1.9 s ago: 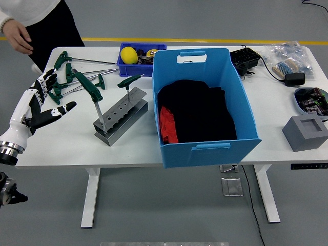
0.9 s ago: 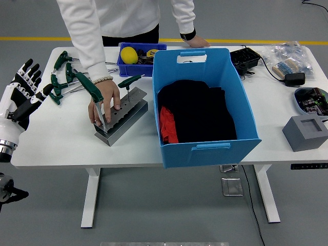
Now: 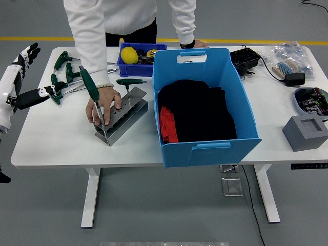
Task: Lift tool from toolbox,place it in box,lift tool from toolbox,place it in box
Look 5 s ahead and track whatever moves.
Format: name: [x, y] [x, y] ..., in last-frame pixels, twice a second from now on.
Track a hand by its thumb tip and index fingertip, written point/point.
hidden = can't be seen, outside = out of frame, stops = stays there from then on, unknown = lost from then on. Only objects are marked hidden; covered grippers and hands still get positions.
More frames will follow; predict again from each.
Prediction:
white and black robot hand: [67, 85]/[37, 44] [76, 100]/[84, 48] [72, 108]/[107, 72] [79, 112]/[112, 84] [77, 112]/[103, 89] [77, 110]/[97, 89] [80, 110]/[94, 90] [86, 112]/[91, 92] [97, 113]/[92, 91] [105, 111]/[93, 90] [109, 109]/[95, 89]

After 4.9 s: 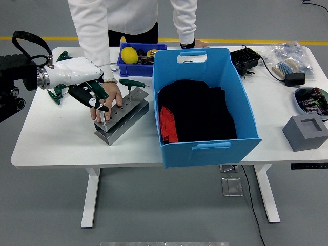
large green T-handle hex key: [97, 97] [99, 96] [101, 93] [102, 84] [103, 68] [110, 46] [148, 43] [177, 73] [194, 93] [211, 99] [194, 108]
white and black robot hand: [108, 110]/[95, 89] [111, 106]/[97, 87] [107, 96]/[99, 80] [106, 83]/[99, 69] [107, 66]/[98, 51] [114, 39]/[101, 24] [155, 33]/[137, 18] [187, 66]/[172, 50] [202, 89]/[193, 72] [214, 99]/[215, 77] [221, 84]/[231, 54]
human hand on the left: [120, 106]/[108, 120] [121, 106]/[110, 119] [122, 105]/[110, 119] [122, 105]/[112, 118] [123, 104]/[114, 117] [130, 86]/[126, 96] [138, 93]/[132, 97] [138, 95]/[133, 99] [140, 97]/[134, 100] [144, 87]/[136, 100] [140, 95]/[135, 100]

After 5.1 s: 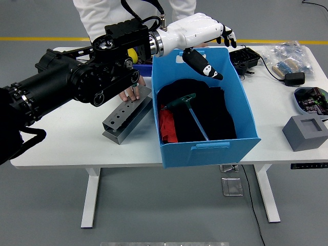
small green T-handle hex key: [133, 84] [132, 84] [133, 84] [133, 84] [133, 85] [133, 85] [131, 86] [129, 86] [128, 87] [127, 89] [125, 91]
gray metal tool rack: [128, 114] [128, 114] [128, 114] [128, 114] [128, 114] [128, 114] [127, 116] [123, 118] [122, 118] [121, 119] [119, 121]
white and black robot hand: [222, 78]/[235, 46] [170, 86]/[182, 62] [145, 92]/[155, 81] [139, 90]/[148, 87] [136, 92]/[144, 89] [129, 98]/[141, 91] [126, 98]/[136, 90] [122, 100]/[131, 92] [121, 100]/[129, 95] [119, 99]/[127, 96] [118, 103]/[125, 97]
human hand on the left: [138, 98]/[134, 100] [138, 98]/[134, 100] [138, 98]/[134, 100] [138, 98]/[134, 100] [138, 98]/[134, 100] [138, 98]/[134, 101] [138, 100]/[133, 102] [134, 102]/[129, 104] [134, 103]/[129, 105] [133, 104]/[128, 105] [131, 104]/[125, 107]

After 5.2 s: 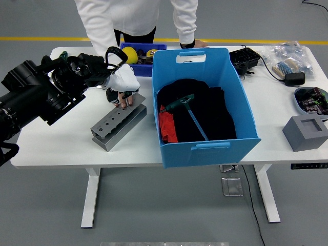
small green T-handle hex key: [125, 91] [124, 93] [124, 93] [124, 93] [125, 93] [121, 90] [120, 85] [121, 76] [124, 63] [136, 33] [161, 49]
white and black robot hand: [117, 104]/[124, 98] [115, 109]/[121, 98] [116, 108]/[120, 96] [122, 106]/[123, 94] [126, 107]/[125, 94] [125, 103]/[121, 89] [125, 97]/[121, 83] [126, 87]/[122, 73] [132, 74]/[126, 57] [147, 42]/[134, 25] [174, 57]/[160, 41]
human hand on the left: [131, 104]/[124, 107] [131, 101]/[124, 105] [130, 101]/[123, 105] [131, 101]/[124, 105] [132, 101]/[125, 105] [114, 72]/[105, 79] [81, 47]/[71, 53] [83, 20]/[78, 21] [78, 15]/[72, 16] outside outside
human hand on the right: [194, 49]/[206, 48] [194, 49]/[206, 48] [194, 49]/[206, 48] [194, 49]/[206, 48] [194, 49]/[206, 48] [194, 49]/[206, 48] [194, 49]/[206, 48] [193, 48]/[206, 48] [192, 47]/[206, 48] [134, 29]/[139, 31] [44, 23]/[50, 28]

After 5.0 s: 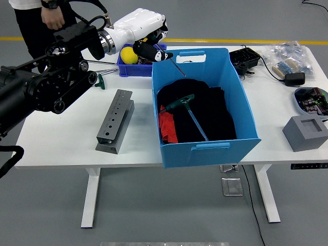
small green T-handle hex key: [159, 48] [187, 73] [190, 92] [197, 125] [202, 129] stops
white and black robot hand: [172, 55]/[158, 39] [195, 83]/[187, 67] [188, 95]/[192, 76] [195, 97]/[202, 73] [177, 80]/[177, 58] [129, 69]/[120, 54] [92, 89]/[85, 79] [80, 96]/[77, 89] [74, 89]/[70, 81] [76, 90]/[72, 82] [80, 93]/[77, 85]

